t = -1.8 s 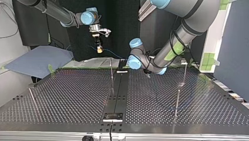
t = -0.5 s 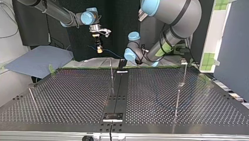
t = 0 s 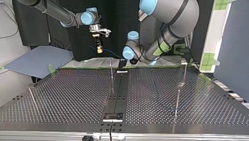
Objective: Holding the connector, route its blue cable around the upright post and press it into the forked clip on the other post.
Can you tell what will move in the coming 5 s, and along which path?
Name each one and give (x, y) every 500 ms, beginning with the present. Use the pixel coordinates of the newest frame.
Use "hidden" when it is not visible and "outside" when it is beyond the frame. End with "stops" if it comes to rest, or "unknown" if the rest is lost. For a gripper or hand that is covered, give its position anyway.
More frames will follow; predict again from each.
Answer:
robot's left gripper: (133, 65) (126, 63) (120, 61) (121, 61) (123, 63) (124, 63) (120, 63) stops
robot's right gripper: (100, 50) (100, 50) (100, 50) (100, 50) (100, 50) (100, 50) (100, 50) (100, 50) (99, 51) (98, 52) (96, 53)

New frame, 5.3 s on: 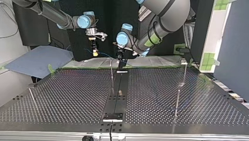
blue cable with connector: (153, 83) (153, 83) (152, 84) (152, 84) (152, 84) (152, 84) (151, 85) (151, 85) (150, 86) stops
robot's left gripper: (118, 62) (118, 63) (117, 64) (117, 63) (118, 63) (118, 65) (116, 68) (116, 70) (117, 71) (119, 72) (120, 73)
robot's right gripper: (96, 53) (96, 53) (95, 54) (94, 55) (94, 55) (94, 55) (93, 57) (91, 61) (91, 64) (90, 66) (88, 67)

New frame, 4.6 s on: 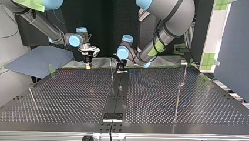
robot's left gripper: (119, 72) (120, 73) (122, 73) (121, 73) (120, 76) (120, 76) (121, 75) (122, 72) (121, 68) (119, 59) (119, 52)
robot's right gripper: (89, 66) (88, 67) (87, 68) (87, 68) (86, 70) (85, 71) (85, 71) (86, 70) (86, 70) (87, 69) (88, 68)

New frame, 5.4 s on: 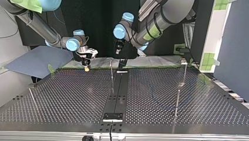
robot's left gripper: (118, 51) (116, 49) (116, 50) (120, 51) (121, 51) (121, 51) (122, 52) (125, 53) stops
robot's right gripper: (88, 68) (88, 68) (89, 68) (89, 68) (89, 68) (89, 68) (91, 64) (93, 61) (90, 60) (92, 53) (94, 53)

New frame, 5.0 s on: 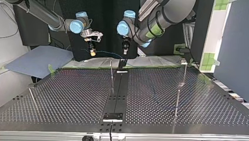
robot's left gripper: (125, 52) (125, 53) (124, 53) (124, 53) (124, 54) (123, 55) (124, 55) (123, 56) (121, 57) (121, 59) (120, 60)
robot's right gripper: (94, 53) (98, 52) (100, 52) (101, 51) (101, 51) (101, 51) (98, 52) (93, 55) (89, 56) stops

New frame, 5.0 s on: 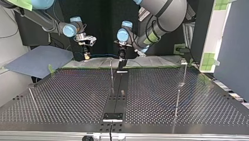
blue cable with connector: (151, 81) (150, 81) (150, 82) (150, 82) (150, 83) (149, 83) (148, 84) (147, 85) (146, 86) stops
robot's left gripper: (120, 60) (119, 62) (120, 64) (120, 65) (121, 66) (122, 68) (123, 70) (123, 73) (123, 73) stops
robot's right gripper: (88, 57) (87, 58) (86, 59) (86, 59) (87, 58) (86, 61) (84, 65) (82, 68) (80, 69) (78, 71) (77, 72)

